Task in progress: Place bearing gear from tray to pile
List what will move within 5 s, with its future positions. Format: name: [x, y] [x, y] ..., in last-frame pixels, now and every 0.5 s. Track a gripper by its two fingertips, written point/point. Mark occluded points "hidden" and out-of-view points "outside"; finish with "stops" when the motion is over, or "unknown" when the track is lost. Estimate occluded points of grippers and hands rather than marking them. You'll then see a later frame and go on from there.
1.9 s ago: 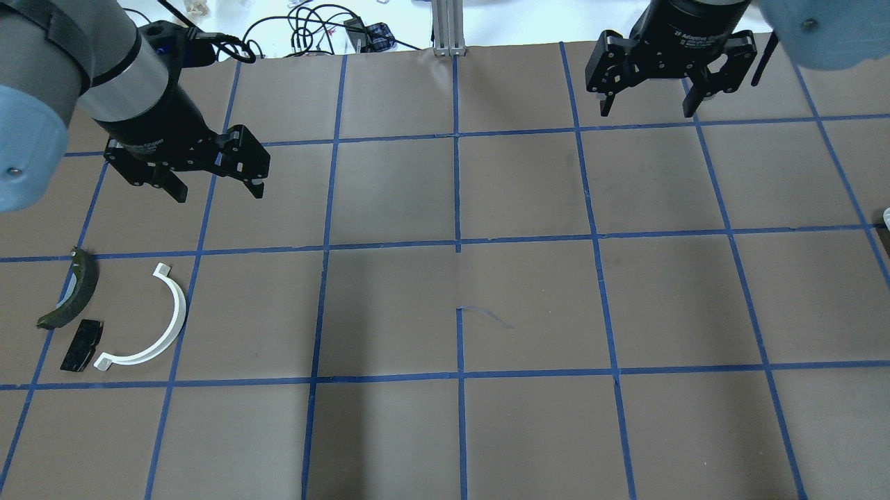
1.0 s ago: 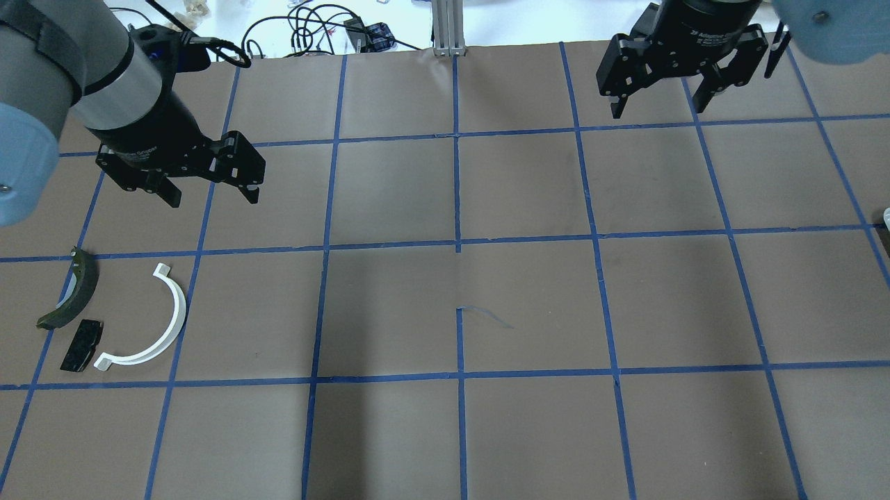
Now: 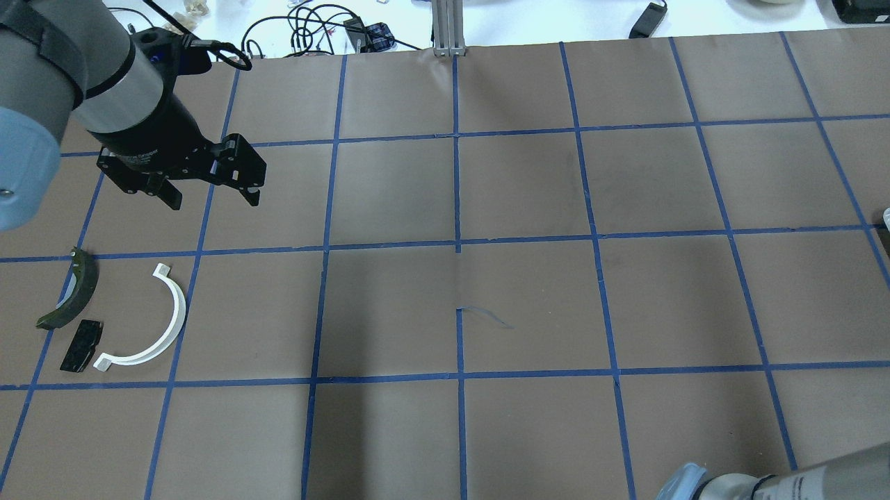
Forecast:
small black bearing gear: hidden hidden hidden hidden hidden hidden hidden hidden hidden [695, 152] [500, 199]
robot's left gripper: [183, 202]/[254, 199] [184, 206]/[255, 203] [186, 210]/[256, 207] [188, 213]/[258, 210] [191, 218]/[260, 215] [193, 223]/[262, 220] [194, 228]/[262, 225] [194, 228]/[262, 225] [195, 235]/[262, 232] stops
robot's right gripper: outside outside outside outside outside outside outside outside outside [693, 146]/[703, 137] [507, 203]/[520, 199]

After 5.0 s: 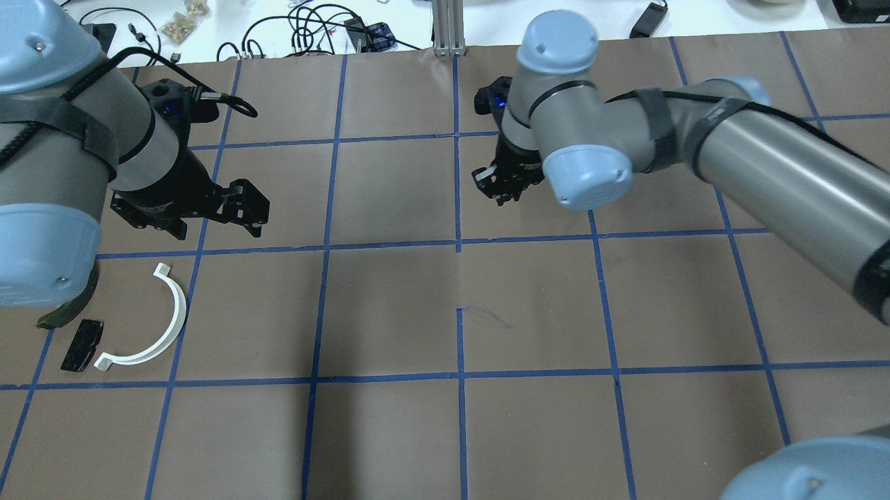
small black bearing gear: [501, 199] [477, 221] [454, 244] [442, 256] [442, 256] [442, 256] [442, 256] [442, 256] [442, 256] [418, 243] [356, 212]
robot's left gripper: [189, 233]/[257, 231] [184, 232]/[253, 230] [188, 234]/[256, 232] [238, 230]/[301, 230] [327, 232]/[382, 237] [379, 241]/[430, 247] [406, 243]/[453, 249] [414, 249]/[456, 255] [419, 251]/[455, 256] [431, 254]/[443, 256] [406, 225]/[419, 228]
robot's right gripper: [508, 202]/[521, 198] [456, 255]/[469, 251] [445, 237]/[491, 226] [512, 184]/[568, 169] [634, 170]/[697, 146] [849, 168]/outside outside outside outside outside outside

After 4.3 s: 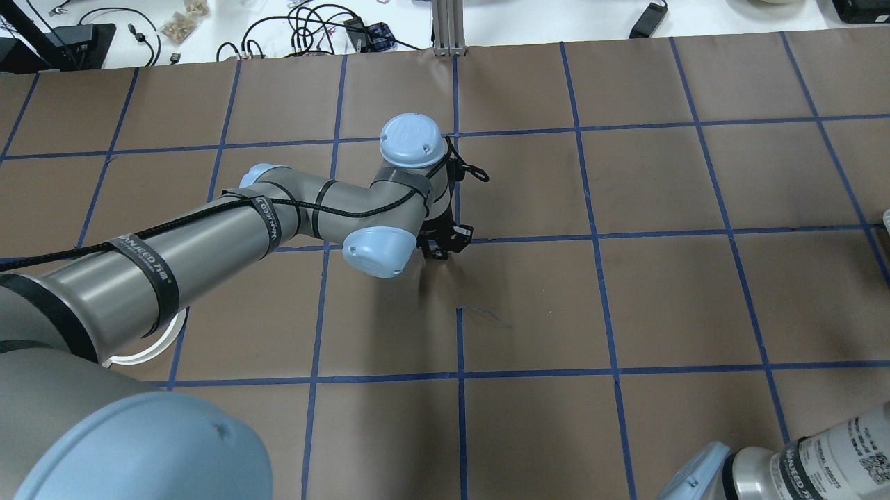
small black bearing gear: [442, 256] [381, 224] [319, 193] [258, 161] [203, 199] [148, 240] [120, 269] [125, 282] [129, 295] stops
small black bearing gear: hidden hidden hidden hidden hidden hidden hidden hidden [836, 240] [717, 241] [581, 243]
robot's left gripper: [425, 253]/[448, 257] [427, 242]/[440, 244] [333, 186]/[346, 188] [184, 161]/[198, 163] [96, 205]/[109, 206] [102, 249]/[114, 250] [116, 270]/[128, 272] [115, 282]/[126, 284] [123, 295]/[134, 297] [119, 295]/[138, 298] [90, 274]/[133, 280]
robot's right gripper: outside outside outside outside outside outside outside outside [866, 237]/[870, 226] [689, 234]/[697, 225] [537, 228]/[547, 222]

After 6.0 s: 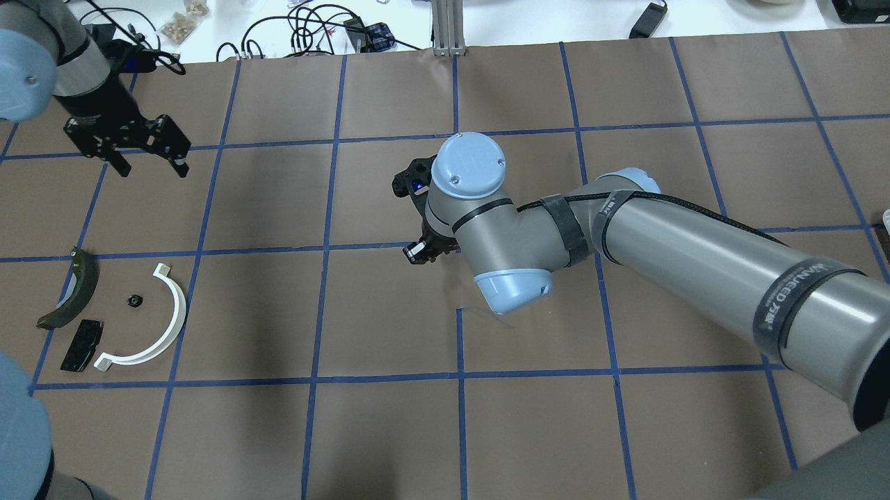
small black bearing gear: [417, 258] [427, 262] [427, 262] [427, 262] [427, 262] [427, 262] [427, 262] [427, 262] [418, 255] [381, 231] [280, 224]
robot's left gripper: [148, 168]/[201, 169] [221, 162]/[275, 163] [315, 174]/[368, 174] [377, 203]/[427, 202] [398, 236]/[446, 235] [405, 253]/[449, 252] [411, 257]/[443, 256] [411, 258]/[442, 257] [421, 255]/[430, 255] [382, 221]/[392, 221] [248, 174]/[258, 174]
robot's right gripper: [437, 259]/[452, 250] [463, 231]/[510, 207] [549, 191]/[610, 164] [594, 142]/[666, 122] [612, 127]/[690, 118] [612, 130]/[690, 123] [612, 131]/[690, 124] [612, 132]/[690, 125] stops

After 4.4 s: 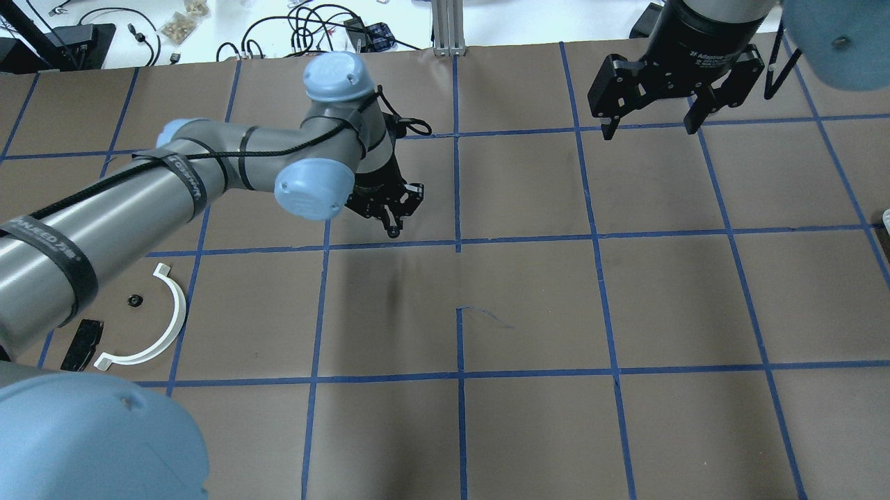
small black bearing gear: [394, 232] [292, 225] [191, 217] [90, 210] [96, 238] [107, 268] [112, 282] [116, 287] [119, 292] stops
robot's left gripper: [391, 228]/[401, 227] [267, 175]/[277, 175] [142, 186]/[152, 187] [71, 214]/[79, 215] [82, 238]/[90, 239] [108, 262]/[116, 263] [115, 277]/[123, 278] [112, 282]/[120, 283] [115, 286]/[122, 287] [115, 291]/[130, 293] [98, 282]/[129, 286]

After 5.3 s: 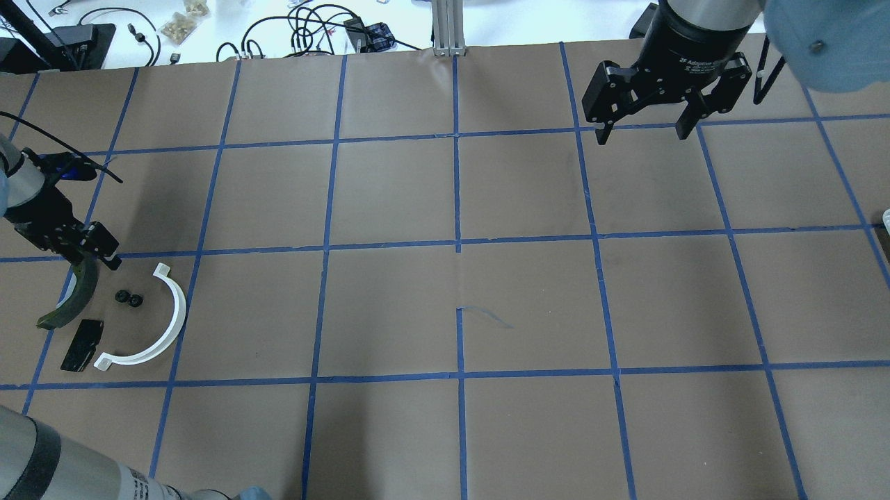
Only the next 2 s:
robot's left gripper: [83, 262]/[118, 266] [78, 192]/[128, 191] [112, 136]/[177, 135] [157, 131]/[229, 123] [201, 163]/[272, 158]

